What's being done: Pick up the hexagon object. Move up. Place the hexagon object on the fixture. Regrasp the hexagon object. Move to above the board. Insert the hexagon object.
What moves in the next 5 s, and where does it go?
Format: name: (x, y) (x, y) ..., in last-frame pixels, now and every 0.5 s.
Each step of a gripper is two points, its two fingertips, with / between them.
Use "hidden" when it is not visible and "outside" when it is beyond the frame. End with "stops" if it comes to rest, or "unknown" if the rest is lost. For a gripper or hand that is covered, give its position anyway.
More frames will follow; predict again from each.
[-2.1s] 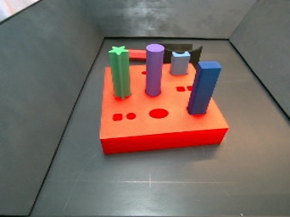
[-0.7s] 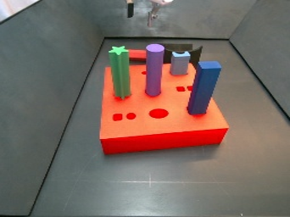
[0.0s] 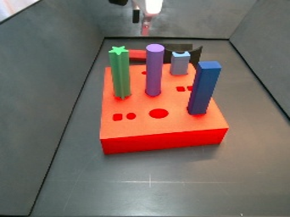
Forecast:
red hexagonal peg: (135, 55) (135, 55) (135, 55) (135, 55) (135, 55) (135, 55) (135, 53) (135, 47) (135, 34) (135, 18) (137, 7)
gripper: (146, 35)/(138, 25) (143, 48)/(142, 36) (141, 56)/(145, 45) (138, 63)/(143, 51) (137, 66)/(142, 55) (138, 63)/(140, 58) (138, 62)/(141, 57) (140, 58)/(142, 53) (139, 45)/(142, 40) (140, 27)/(142, 23) (139, 7)/(142, 4)

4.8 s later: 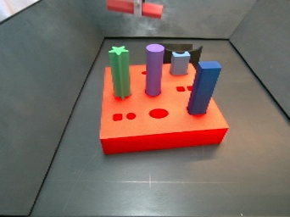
red hexagonal peg: (135, 8) (140, 4) (155, 5) (161, 7) (170, 3) (183, 0) (184, 0) (184, 0) (182, 10) (182, 31) (182, 44)
gripper: (139, 17)/(142, 14) (145, 10)/(145, 6) (164, 15)/(159, 11) (173, 15)/(163, 12) (180, 9)/(167, 8) (192, 5)/(177, 8) (192, 5)/(178, 7) (192, 6)/(178, 6) (188, 20)/(175, 20) (187, 43)/(175, 42) (194, 53)/(168, 52)

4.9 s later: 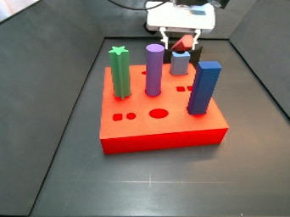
gripper: (192, 53)/(169, 52) (197, 41)/(170, 39) (201, 20)/(172, 18) (211, 5)/(178, 2) outside outside outside outside outside outside (204, 8)/(172, 7)

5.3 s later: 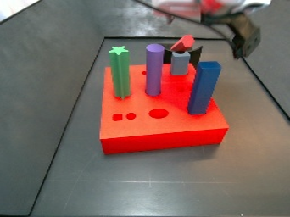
red hexagonal peg: (182, 44) (182, 44) (185, 39) (192, 13) hidden hidden hidden hidden (145, 0) (143, 0) (137, 3)
gripper: (201, 25)/(171, 25) (198, 43)/(169, 44) (194, 41)/(180, 40) (202, 16)/(187, 14) outside outside outside outside outside outside outside

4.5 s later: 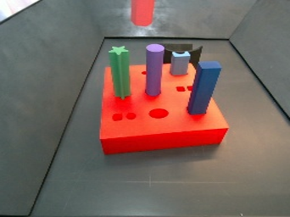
red hexagonal peg: (143, 0) (137, 3) (131, 7) (125, 10) (122, 27) (121, 34) (116, 36) (112, 36) (116, 37) (117, 42) (117, 47)
gripper: outside outside outside outside (131, 6)/(114, 3) (129, 21)/(114, 18) (125, 26)/(109, 23) (120, 27)/(105, 25) (123, 26)/(108, 24) (124, 32)/(109, 30) (126, 40)/(111, 38)

